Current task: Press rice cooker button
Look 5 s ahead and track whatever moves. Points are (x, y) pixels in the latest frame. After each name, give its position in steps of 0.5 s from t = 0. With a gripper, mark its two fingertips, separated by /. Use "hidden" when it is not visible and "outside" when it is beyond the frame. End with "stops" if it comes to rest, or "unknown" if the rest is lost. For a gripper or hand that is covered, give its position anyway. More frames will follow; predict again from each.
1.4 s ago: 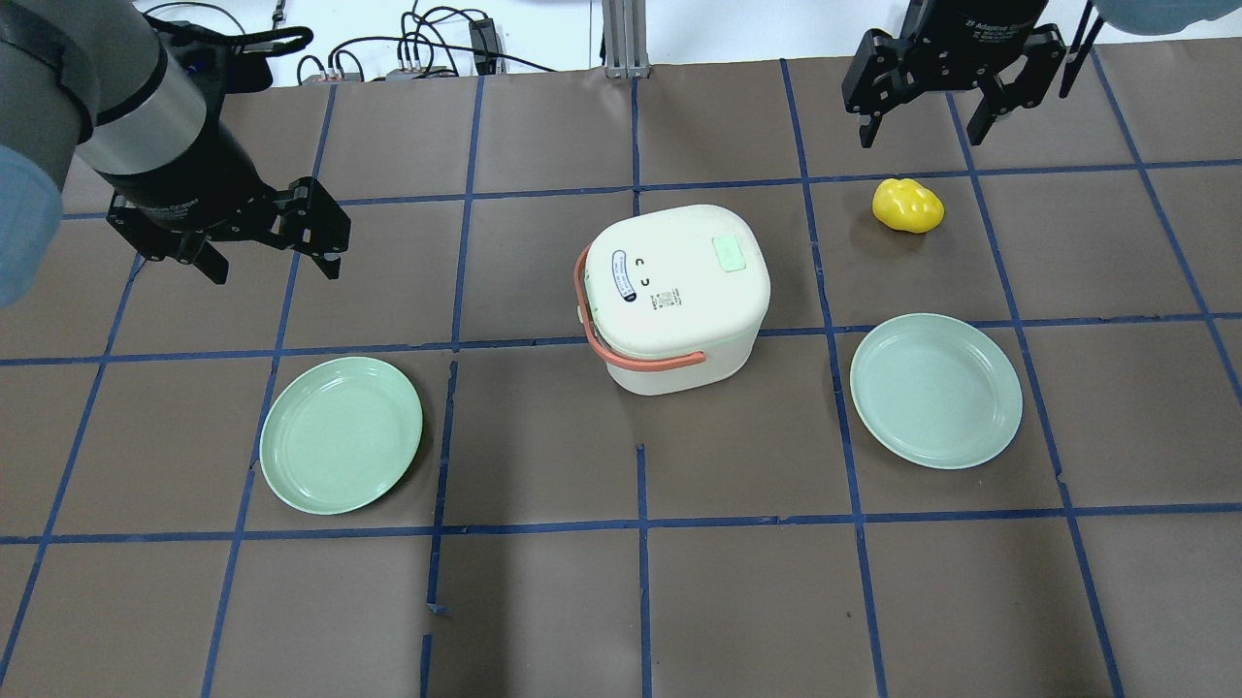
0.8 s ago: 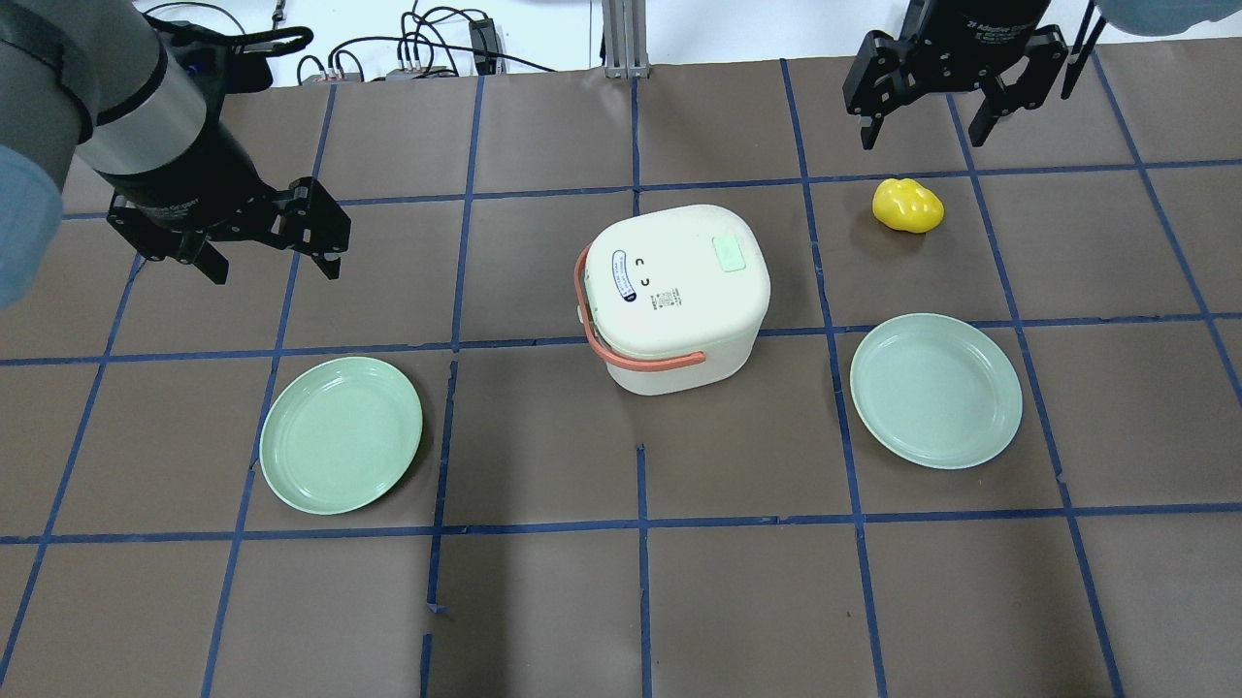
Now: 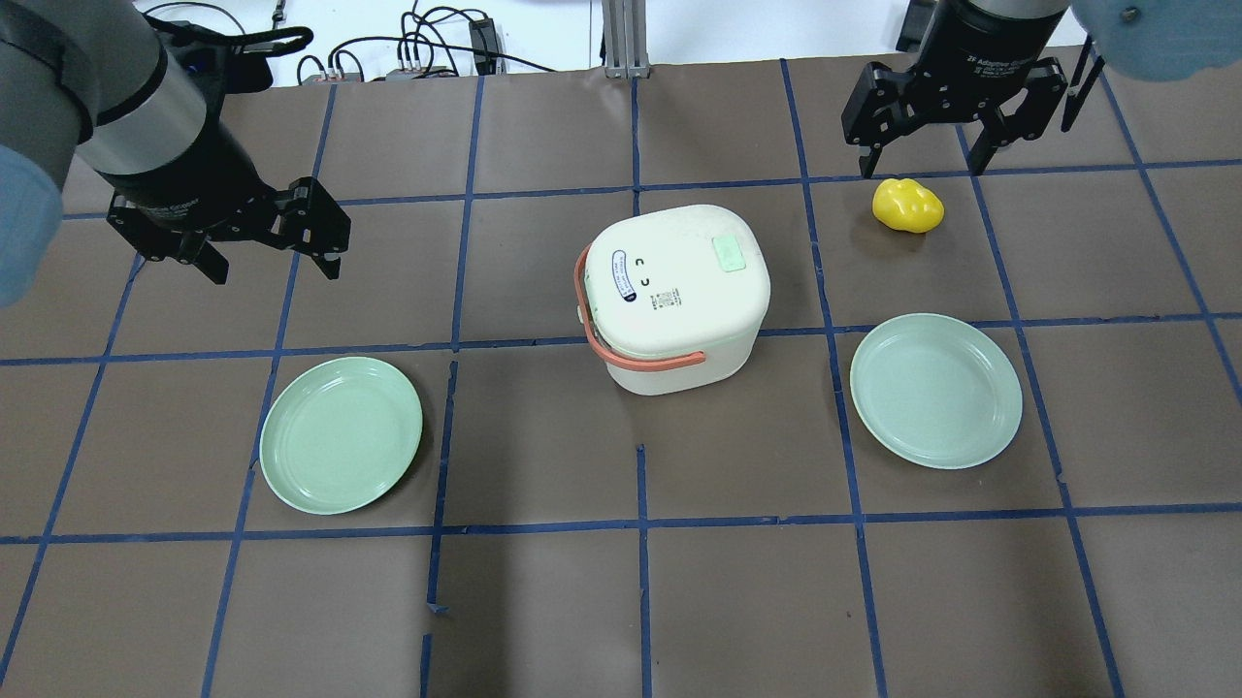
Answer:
robot's right gripper: (869, 170)/(969, 168) (869, 173)/(969, 171) (872, 176)/(961, 174) (859, 188)/(871, 187) (810, 202)/(810, 202) (763, 208)/(763, 208) (745, 212)/(745, 212) (739, 215)/(739, 215) (727, 221)/(728, 221) stops

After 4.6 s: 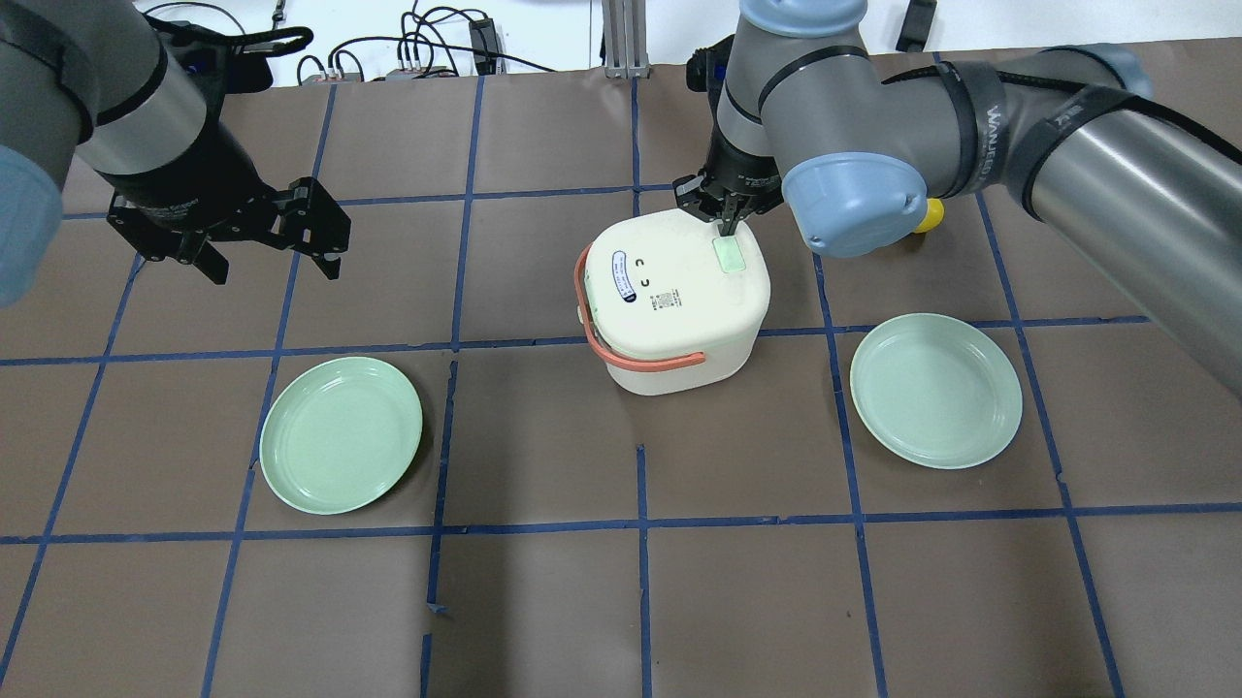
white rice cooker lid: (677, 277) (677, 277) (677, 277) (679, 277) (681, 277) (680, 273) (671, 264) (631, 251) (600, 240) stops
robot's right gripper: (727, 227)/(727, 227) (724, 227)/(724, 227) (727, 233)/(727, 233) (730, 250)/(731, 250) (730, 254)/(731, 254) (734, 243)/(734, 243) (725, 224)/(764, 219) (747, 151)/(839, 144) (811, 112)/(907, 108) (830, 121)/(927, 118) (833, 130)/(931, 126)

